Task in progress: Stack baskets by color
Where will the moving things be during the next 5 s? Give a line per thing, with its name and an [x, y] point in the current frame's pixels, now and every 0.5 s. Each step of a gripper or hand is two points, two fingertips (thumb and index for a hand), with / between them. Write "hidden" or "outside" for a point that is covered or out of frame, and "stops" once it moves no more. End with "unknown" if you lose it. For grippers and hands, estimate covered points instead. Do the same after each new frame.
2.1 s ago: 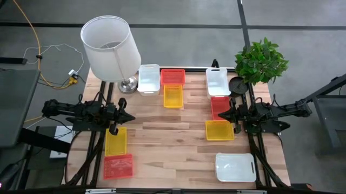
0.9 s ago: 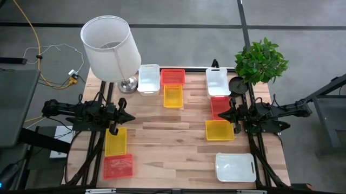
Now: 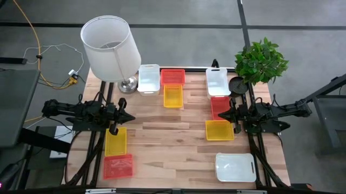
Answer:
robot's right gripper: [218, 115]/[218, 115] [218, 115]/[218, 115] [218, 115]/[218, 115] [218, 115]/[218, 115] [218, 115]/[218, 115] [218, 115]/[218, 115] [221, 112]/[221, 112] [222, 99]/[222, 99] [206, 106]/[210, 102] [207, 112]/[217, 110] [207, 111]/[217, 110]

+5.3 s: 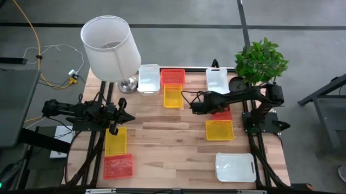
red mesh basket: [221, 108] [222, 108] [218, 109] [204, 101] [186, 86] [173, 74] [176, 76] stops
robot's left gripper: [135, 119]/[135, 119] [135, 119]/[135, 119] [135, 119]/[135, 119] [135, 119]/[135, 119] [135, 119]/[135, 119] [135, 119]/[135, 119] [135, 119]/[135, 119] [135, 119]/[135, 119] [135, 119]/[135, 119] [135, 119]/[135, 119] [129, 109]/[129, 109]
robot's right gripper: [208, 109]/[217, 108] [213, 107]/[214, 107] [213, 110]/[213, 110] [187, 94]/[187, 94] [174, 77]/[174, 77] [173, 80]/[173, 80] [177, 81]/[177, 81] [176, 82]/[176, 78] [182, 89]/[183, 83] [185, 102]/[187, 97] [188, 117]/[189, 112]

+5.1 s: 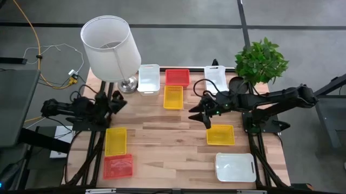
red mesh basket: [118, 167] [118, 167] [118, 167] [117, 170] [116, 171] [115, 170] [115, 171] [114, 171] [131, 150] [161, 115] [184, 86]
robot's left gripper: [128, 104]/[128, 104] [138, 131]/[136, 133] [134, 156]/[130, 161] [132, 156]/[131, 161] [122, 157]/[121, 161] [111, 159]/[111, 164] [111, 160]/[111, 164] [113, 161]/[113, 162] [118, 155]/[118, 155] [161, 107]/[161, 107] [182, 72]/[182, 72]
robot's right gripper: [189, 117]/[189, 111] [192, 109]/[192, 103] [194, 110]/[194, 104] [194, 111]/[195, 104] [195, 111]/[195, 104] [195, 111]/[196, 105] [195, 110]/[196, 104] [195, 110]/[196, 104] [195, 110]/[196, 104] [196, 103]/[196, 96] [202, 93]/[203, 86]

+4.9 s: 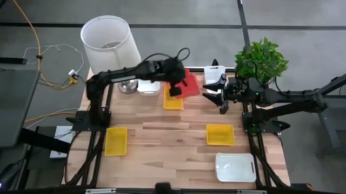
red mesh basket: [184, 87] [181, 81] [178, 77] stops
human hand: outside outside [159, 181]/[156, 173] [161, 178]/[158, 171] [163, 180]/[160, 169] outside [174, 189]/[172, 182] [177, 192]/[175, 185] outside outside outside
robot's left gripper: [180, 77]/[180, 77] [180, 67]/[180, 67] [178, 69]/[178, 69] [178, 68]/[178, 69] [183, 61]/[183, 67] [184, 56]/[184, 56] [189, 57]/[189, 57] [193, 61]/[193, 61] [190, 63]/[190, 63] [186, 66]/[186, 66] [183, 62]/[183, 62]

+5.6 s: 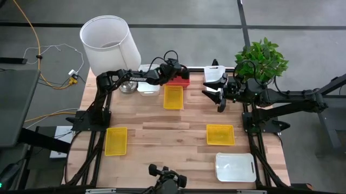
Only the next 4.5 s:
yellow mesh basket: [116, 141] [116, 141] [116, 141] [116, 141] [116, 141] [116, 141] [116, 141] [123, 141] [149, 119] [180, 91]
robot's left gripper: [181, 67]/[181, 67] [189, 59]/[189, 59] [169, 91]/[169, 91] [154, 107]/[154, 107] [140, 120]/[141, 123] [126, 133]/[132, 136] [123, 140]/[131, 142] [128, 143]/[131, 144] [159, 124]/[159, 124] [175, 99]/[175, 99]
robot's right gripper: [202, 91]/[203, 84] [202, 90]/[203, 84] [197, 93]/[198, 88] [195, 97]/[196, 91] [195, 97]/[196, 91] [195, 99]/[197, 93] [195, 99]/[197, 93] [195, 99]/[197, 93] [195, 95]/[197, 89] [201, 87]/[203, 80]

